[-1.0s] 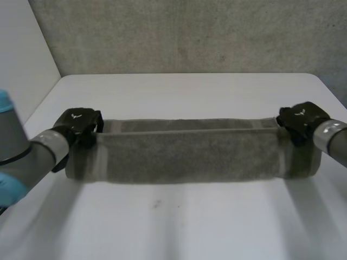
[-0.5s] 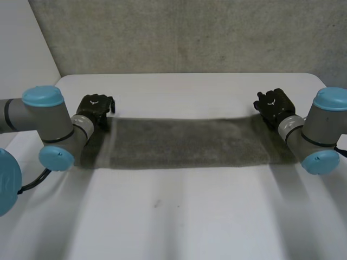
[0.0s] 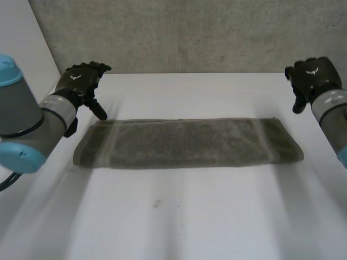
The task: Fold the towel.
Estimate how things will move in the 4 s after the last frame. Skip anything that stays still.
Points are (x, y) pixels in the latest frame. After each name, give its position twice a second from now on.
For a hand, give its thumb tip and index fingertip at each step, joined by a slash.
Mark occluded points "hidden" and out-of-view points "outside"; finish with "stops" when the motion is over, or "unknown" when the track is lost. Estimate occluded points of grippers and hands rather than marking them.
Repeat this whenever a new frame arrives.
gray towel: (188, 143) (188, 143) (187, 142) (243, 153) (203, 153) (203, 153) (194, 152) (180, 152) (179, 154)
left hand: (104, 118)/(111, 69) (108, 141)/(112, 86) (110, 146)/(113, 90) (108, 145)/(111, 88) (110, 147)/(113, 92) (113, 150)/(117, 94) (117, 142)/(121, 84) (132, 132)/(136, 75) (154, 141)/(159, 89)
right hand: (296, 111)/(287, 77) (291, 169)/(282, 145) (291, 155)/(285, 146) outside (155, 167)/(146, 162) (231, 177)/(221, 157) (214, 167)/(208, 154) (175, 160)/(163, 135) (209, 157)/(195, 111)

